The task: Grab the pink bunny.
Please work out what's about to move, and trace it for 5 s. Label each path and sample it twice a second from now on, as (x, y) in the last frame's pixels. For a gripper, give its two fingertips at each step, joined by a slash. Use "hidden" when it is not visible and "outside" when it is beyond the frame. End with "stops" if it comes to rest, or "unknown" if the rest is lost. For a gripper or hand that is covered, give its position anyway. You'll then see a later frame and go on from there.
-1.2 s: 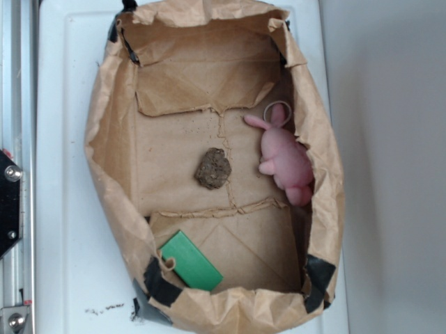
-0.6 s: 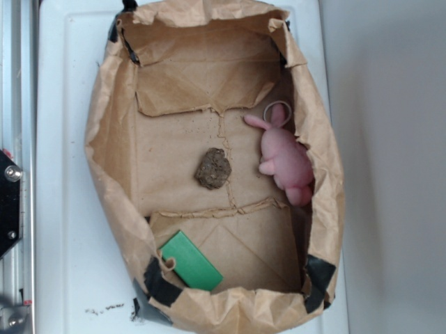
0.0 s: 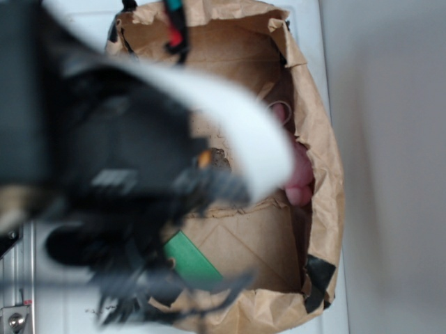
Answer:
black robot gripper: (125, 247)/(136, 143) (206, 216)/(210, 122) (217, 210)/(224, 121) (228, 204)/(238, 120) (225, 205)/(245, 125) (217, 207)/(253, 130) (219, 204)/(275, 143) (232, 199)/(293, 145) (249, 192)/(309, 141) (262, 185)/(311, 142) (269, 178)/(303, 147)

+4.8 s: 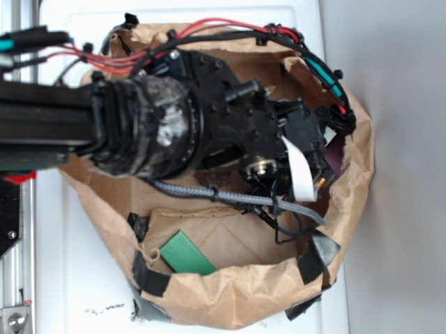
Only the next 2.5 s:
pink plush bunny: hidden (278, 157) (258, 153) (242, 143) (222, 133) (216, 129)
black robot gripper: (267, 182)/(309, 144) (267, 175)/(293, 149) (252, 173)/(275, 144) (238, 167)/(260, 133) (217, 160)/(238, 124) (209, 157)/(231, 120)

